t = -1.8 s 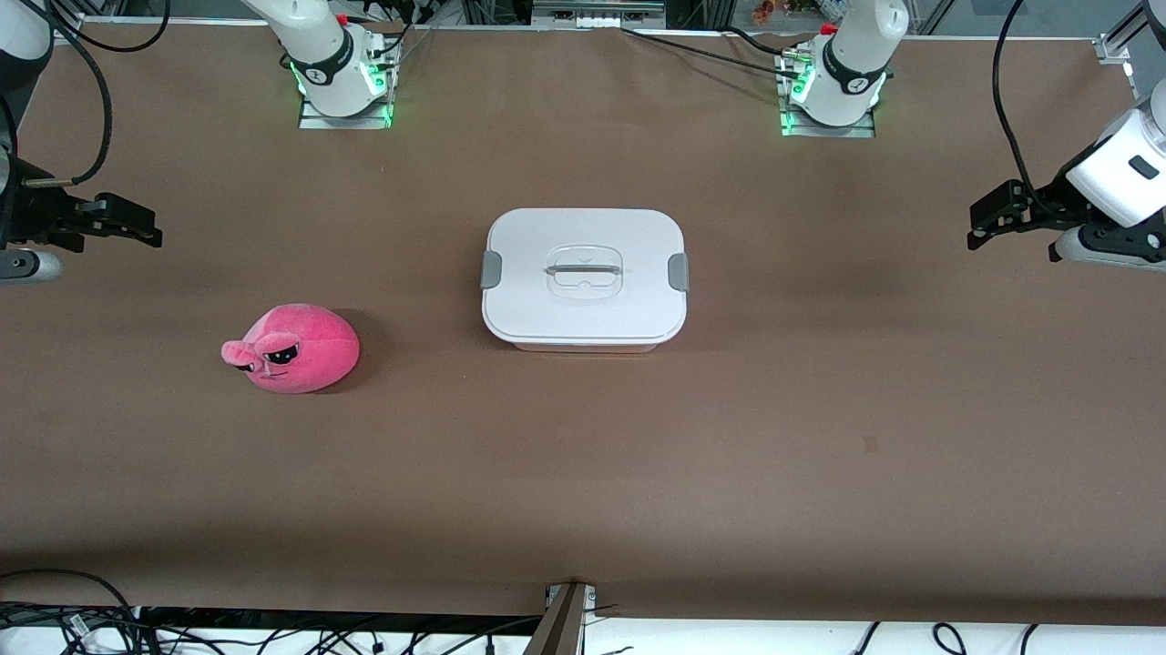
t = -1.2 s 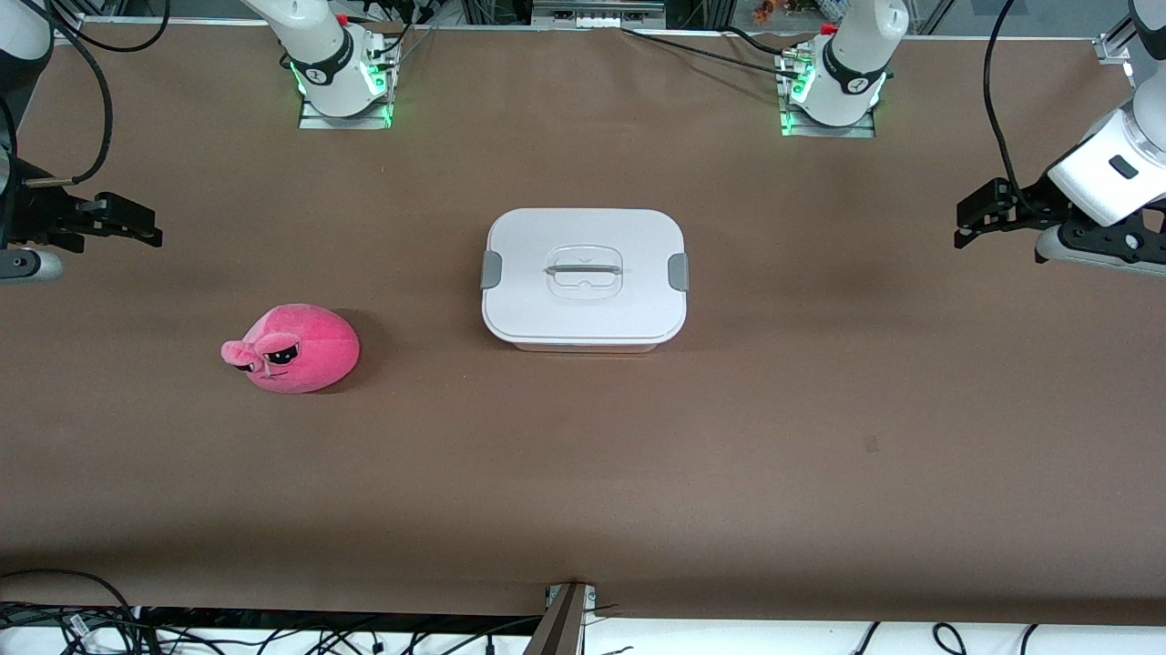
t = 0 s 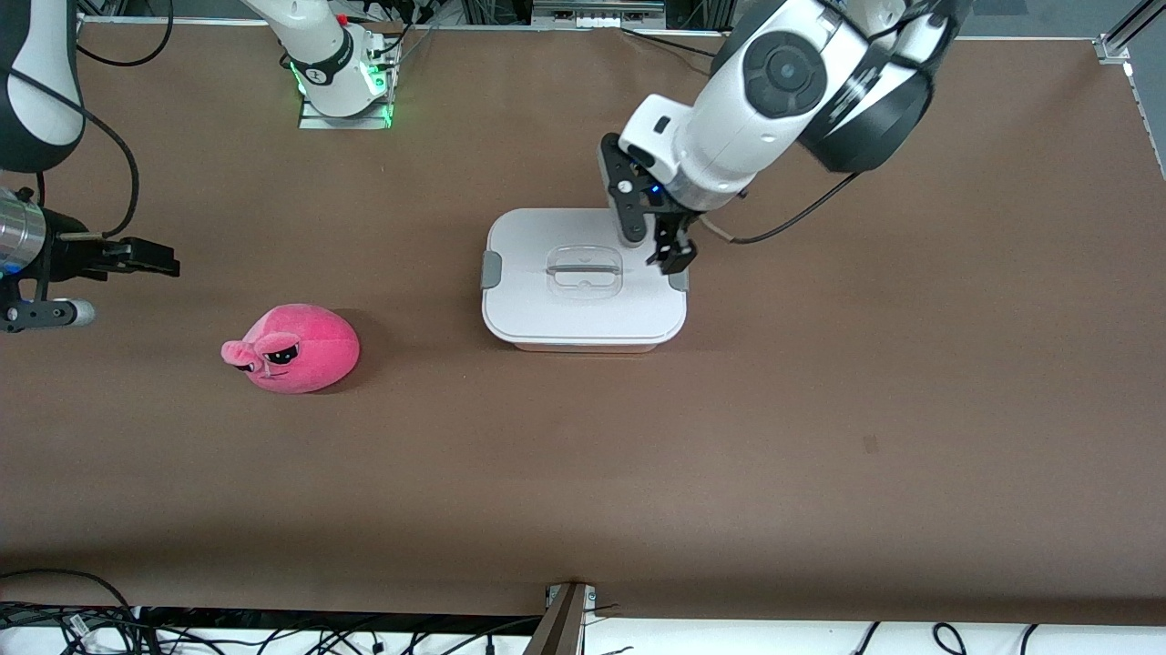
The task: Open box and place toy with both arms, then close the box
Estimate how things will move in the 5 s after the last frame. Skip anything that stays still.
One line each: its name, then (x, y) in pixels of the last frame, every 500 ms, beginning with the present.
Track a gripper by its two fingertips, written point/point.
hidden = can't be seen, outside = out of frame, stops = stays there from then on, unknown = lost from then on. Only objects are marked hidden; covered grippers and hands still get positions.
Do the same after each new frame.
white box lid with handle: (585, 275) (585, 275) (585, 275) (584, 274) (609, 267) (692, 249) (788, 251) (917, 303) (985, 333) stops
pink plush toy: (295, 348) (295, 348) (295, 348) (295, 348) (296, 350) (299, 357) (319, 352) (386, 316) (452, 286) (488, 276) (511, 277)
robot's left gripper: (636, 203)/(652, 263) (599, 247)/(606, 302) (586, 241)/(588, 287) (585, 266)/(585, 272) (582, 261)/(581, 265) (643, 227)/(642, 231) (824, 244)/(823, 249) (988, 303)/(988, 308) (1000, 331)/(1000, 336) (993, 332)/(993, 337) (991, 332)/(991, 336)
robot's right gripper: (107, 273)/(174, 270) (147, 305)/(207, 298) (195, 311)/(250, 302) (219, 316)/(271, 304) (240, 329)/(285, 316) (262, 331)/(271, 328) (274, 343)/(278, 340) (341, 307)/(344, 303) (432, 256)/(434, 252) (475, 252)/(476, 248) (511, 256)/(512, 253)

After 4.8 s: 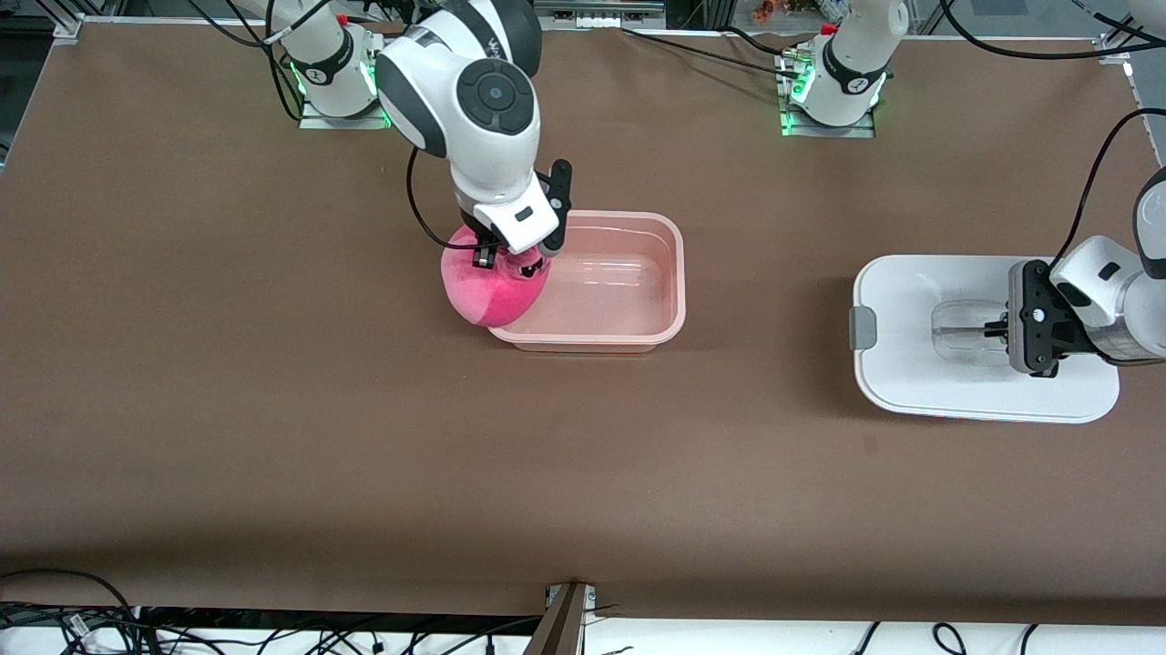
white box lid with handle: (984, 337) (976, 338) (953, 334) (845, 304) (676, 264) (604, 256) (596, 263) (588, 270) stops
pink plush toy: (494, 277) (532, 280) (563, 295) (568, 291) (568, 291) (568, 291) hidden hidden hidden hidden hidden
robot's left gripper: (992, 332)/(993, 337) (983, 332)/(983, 337) (963, 322)/(963, 327) (866, 296)/(865, 301) (660, 254)/(660, 259) (594, 242)/(593, 246) (585, 262)/(585, 266) stops
robot's right gripper: (488, 252)/(489, 248) (540, 266)/(547, 246) (534, 267)/(571, 226) (405, 309)/(464, 276) (222, 337)/(286, 323) (121, 313)/(191, 309) (47, 274)/(123, 281) (38, 246)/(117, 244) (66, 236)/(143, 231) stops

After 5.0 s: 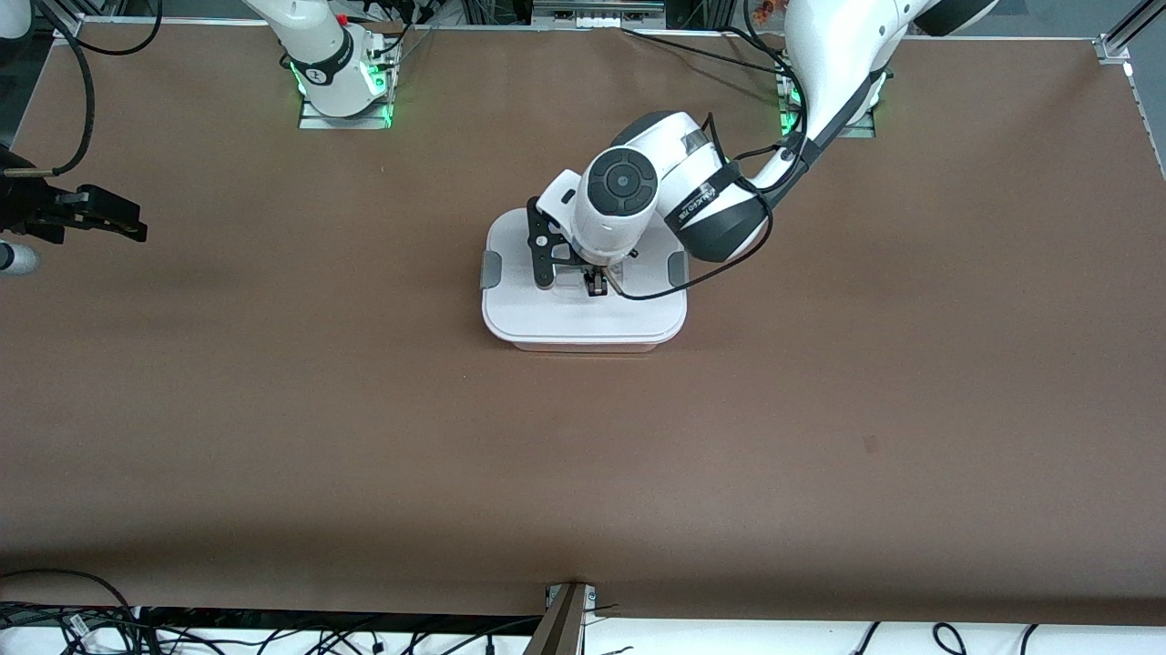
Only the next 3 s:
robot's left gripper: (586, 267)/(587, 271) (587, 268)/(588, 272) (587, 228)/(600, 266) (680, 202)/(730, 246) (861, 219)/(945, 235) (987, 220)/(1064, 216) (958, 244)/(1031, 242)

